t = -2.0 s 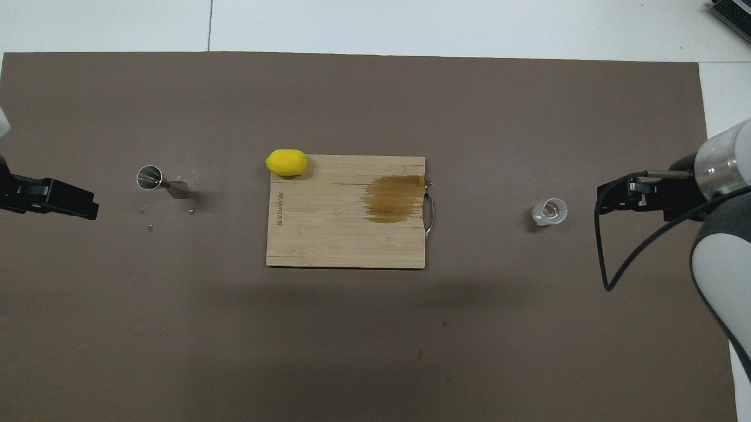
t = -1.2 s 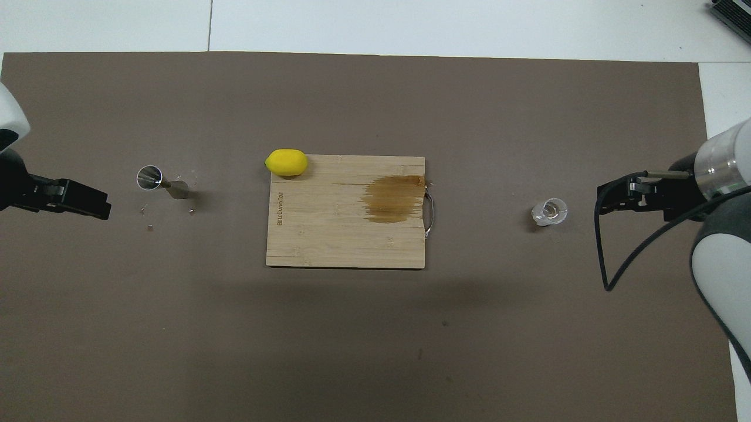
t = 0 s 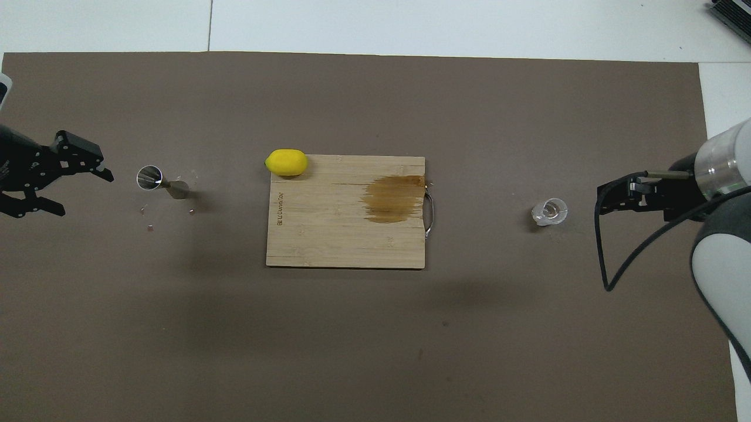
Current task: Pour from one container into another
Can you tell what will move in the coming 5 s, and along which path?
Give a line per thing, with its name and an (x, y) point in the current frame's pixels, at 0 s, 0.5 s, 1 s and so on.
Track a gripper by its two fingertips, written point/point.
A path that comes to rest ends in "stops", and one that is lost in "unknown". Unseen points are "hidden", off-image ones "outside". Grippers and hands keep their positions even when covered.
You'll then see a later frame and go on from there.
metal jigger: (162, 183) (162, 183) (162, 183) (162, 183) (162, 183) (162, 183) (162, 183) (162, 183) (162, 184) (173, 183) (201, 174)
robot's left gripper: (105, 179)/(59, 210) (114, 165)/(98, 214) (121, 180)/(118, 228) (126, 164)/(136, 207) (132, 161)/(144, 202) (139, 163)/(151, 204) (145, 163)/(156, 205) (148, 166)/(158, 203) (155, 173)/(161, 195) (156, 172)/(162, 193) (198, 164)/(202, 187)

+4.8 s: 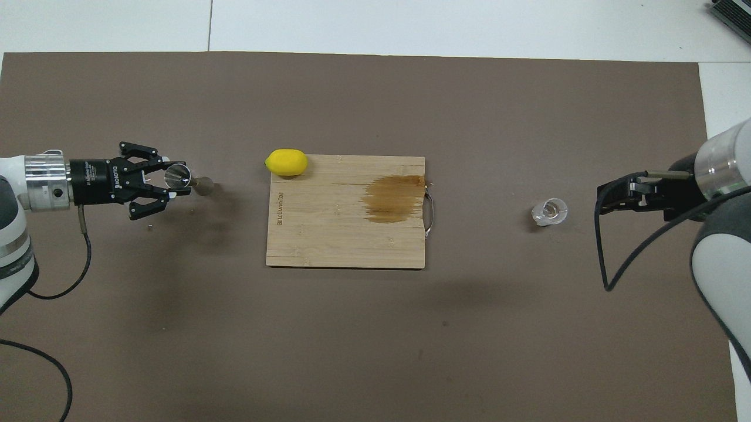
metal jigger: (189, 179) (226, 162) (303, 159) (359, 173) (394, 185) (399, 193) stops
robot's left gripper: (183, 167)/(187, 189) (222, 146)/(226, 171) (302, 144)/(308, 169) (372, 151)/(384, 175) (390, 169)/(403, 190) (399, 181)/(412, 202) (399, 183)/(412, 204) (399, 183)/(411, 205) (393, 168)/(417, 209) (399, 153)/(419, 200) (345, 116)/(347, 171)
robot's right gripper: (665, 213)/(602, 207) (664, 213)/(602, 207) (665, 213)/(602, 207) (667, 215)/(604, 205) (649, 216)/(595, 188) (614, 214)/(585, 171) (589, 211)/(580, 167) (575, 229)/(568, 188) (567, 236)/(560, 197) (553, 240)/(546, 201) (549, 237)/(543, 204)

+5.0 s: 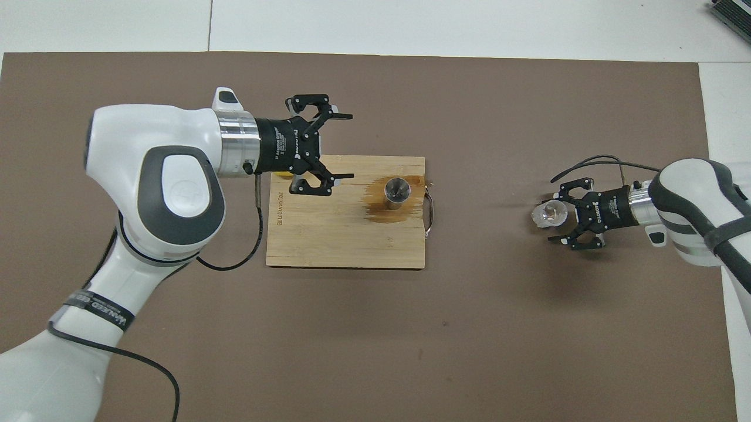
small clear glass: (549, 213) (549, 215) (538, 202) (512, 183) (476, 168) (445, 165) (428, 172) (419, 179) (417, 182) stops
robot's left gripper: (349, 119)/(352, 173) (277, 95)/(270, 148) (219, 100)/(203, 149) (131, 114)/(101, 158) (92, 154)/(39, 171) (115, 189)/(51, 187) (112, 198)/(48, 195) (121, 197)/(57, 194) (118, 195)/(53, 192) (113, 197)/(47, 193) (112, 201)/(47, 197)
robot's right gripper: (550, 238)/(543, 204) (545, 230)/(541, 205) (542, 218)/(539, 197) (504, 194)/(503, 172) (473, 182)/(472, 159) (443, 183)/(442, 158) (436, 186)/(432, 161) (429, 191)/(423, 167) (430, 191)/(422, 168) (430, 184)/(421, 161) (426, 185)/(416, 163)

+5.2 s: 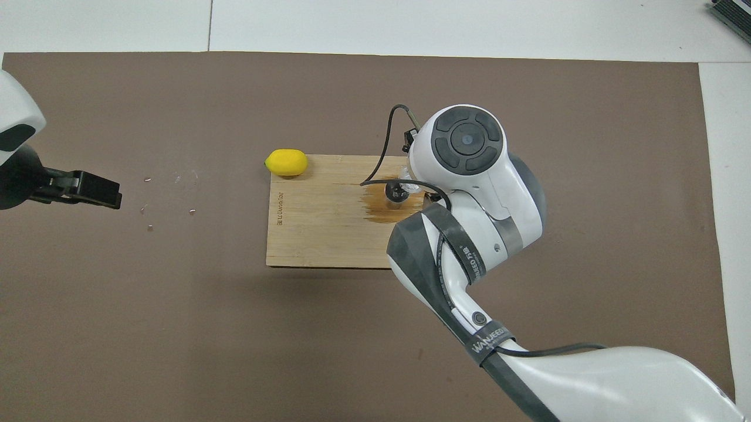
small clear glass: (410, 181) (408, 181) (408, 181) (408, 182) (406, 183) (425, 170) (456, 170) (498, 186) (531, 207) (554, 216) (570, 218)
robot's right gripper: (428, 184)/(417, 162) (427, 185)/(416, 162) (427, 184)/(416, 162) (428, 186)/(417, 163) (421, 190)/(412, 167) (435, 182)/(429, 158) (461, 176)/(459, 153) (498, 203)/(496, 181) (528, 221)/(525, 199) (551, 227)/(548, 205) (567, 231)/(564, 206)

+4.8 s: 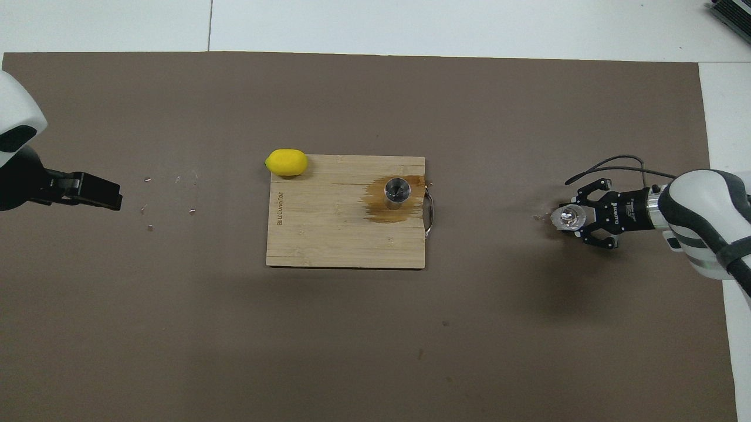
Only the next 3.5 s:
robot's right gripper: (564, 229)/(561, 207) (582, 238)/(574, 200) (608, 247)/(582, 213) (599, 240)/(556, 226) (605, 229)/(552, 224) (671, 205)/(605, 199) (671, 204)/(606, 197) (668, 210)/(603, 204)

